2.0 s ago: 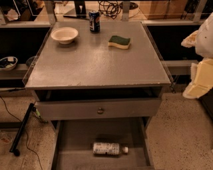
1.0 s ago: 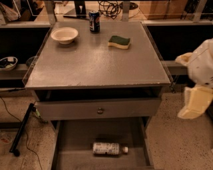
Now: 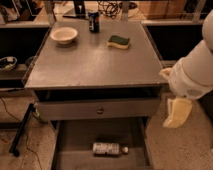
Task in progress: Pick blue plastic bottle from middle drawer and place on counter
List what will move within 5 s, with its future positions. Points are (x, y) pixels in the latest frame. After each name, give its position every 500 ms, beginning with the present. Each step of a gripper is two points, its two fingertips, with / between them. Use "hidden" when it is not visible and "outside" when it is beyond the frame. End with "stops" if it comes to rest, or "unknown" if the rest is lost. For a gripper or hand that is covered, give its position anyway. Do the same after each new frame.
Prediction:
white robot gripper with yellow fingers: (164, 126)/(160, 73) (157, 136)/(154, 84) (151, 140)/(148, 90) (147, 142)/(145, 92) (147, 142)/(147, 94) (147, 143)/(149, 95) (142, 148)/(145, 100) (135, 154)/(137, 107) (130, 157)/(132, 112) (126, 159)/(128, 116) (122, 160)/(125, 120)

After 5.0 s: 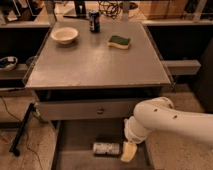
white robot gripper with yellow fingers: (122, 160)/(125, 120) (120, 159)/(123, 121) (114, 157)/(118, 122) (114, 158)/(118, 125) (111, 159)/(115, 130) (111, 161)/(115, 132) (109, 162)/(114, 134) (106, 163)/(111, 136) (103, 165)/(109, 138) (104, 161)/(108, 142) (104, 158)/(108, 145)

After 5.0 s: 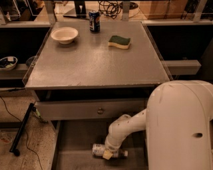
plastic bottle with white cap: (109, 151) (109, 152) (109, 151) (111, 149) (113, 146) (115, 145) (121, 144) (124, 142) (126, 139) (131, 136) (138, 132)
white robot gripper with yellow fingers: (104, 158)/(108, 145) (104, 158)/(108, 146) (105, 157)/(108, 145) (106, 155)/(110, 143) (108, 152)/(112, 139) (110, 151)/(114, 138) (115, 151)/(119, 137) (117, 149)/(122, 135) (120, 147)/(124, 132) (124, 143)/(129, 128) (130, 139)/(135, 123)

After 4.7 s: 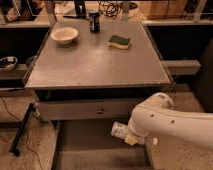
plastic bottle with white cap: (133, 135) (139, 131) (142, 127) (146, 125) (150, 120) (150, 111) (147, 98) (151, 97) (159, 93) (160, 87) (161, 84)
white robot gripper with yellow fingers: (126, 142)/(131, 126) (131, 138)/(136, 122) (134, 135)/(139, 118) (137, 133)/(142, 115) (141, 129)/(147, 110) (140, 120)/(146, 101) (137, 107)/(143, 87) (140, 106)/(147, 86) (148, 103)/(155, 82) (149, 97)/(156, 76) (150, 94)/(157, 74)

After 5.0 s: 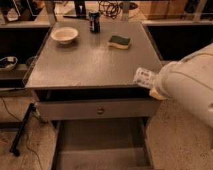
plastic bottle with white cap: (161, 84) (155, 77) (148, 74) (147, 70) (141, 66) (134, 64) (128, 67) (125, 69) stops
white robot gripper with yellow fingers: (150, 94)/(157, 74) (144, 87)/(150, 67) (137, 83)/(143, 64) (137, 79)/(143, 60) (132, 74)/(138, 56) (126, 72)/(131, 56) (121, 74)/(125, 58) (118, 77)/(121, 60) stops

